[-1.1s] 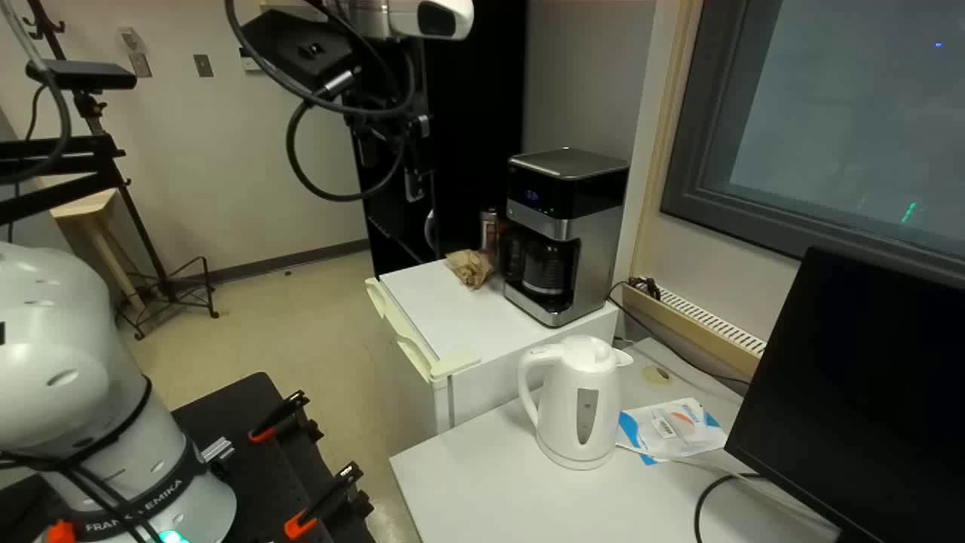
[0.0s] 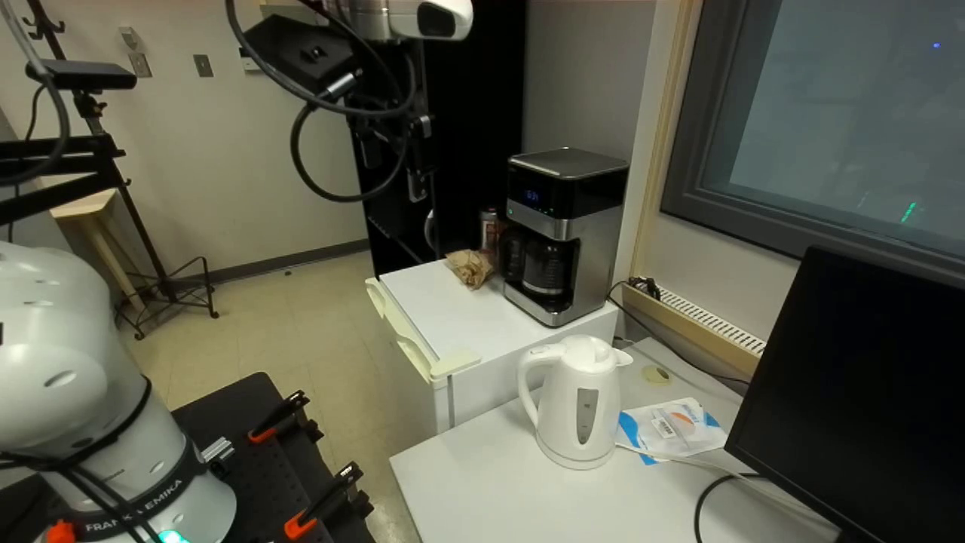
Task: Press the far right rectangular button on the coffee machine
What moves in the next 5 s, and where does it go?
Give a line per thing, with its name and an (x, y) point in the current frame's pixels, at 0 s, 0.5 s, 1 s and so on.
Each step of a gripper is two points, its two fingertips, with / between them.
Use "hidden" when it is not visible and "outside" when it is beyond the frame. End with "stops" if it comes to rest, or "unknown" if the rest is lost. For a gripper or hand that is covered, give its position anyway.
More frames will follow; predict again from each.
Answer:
gripper: (420, 200)/(380, 171) (449, 205)/(404, 191) (473, 210)/(429, 210) (480, 219)/(461, 221) (492, 224)/(491, 224) (510, 219)/(510, 219) (515, 211)/(514, 211) (522, 211)/(522, 211) (535, 222)/(535, 222) (542, 226)/(542, 226) (546, 227)/(546, 227)

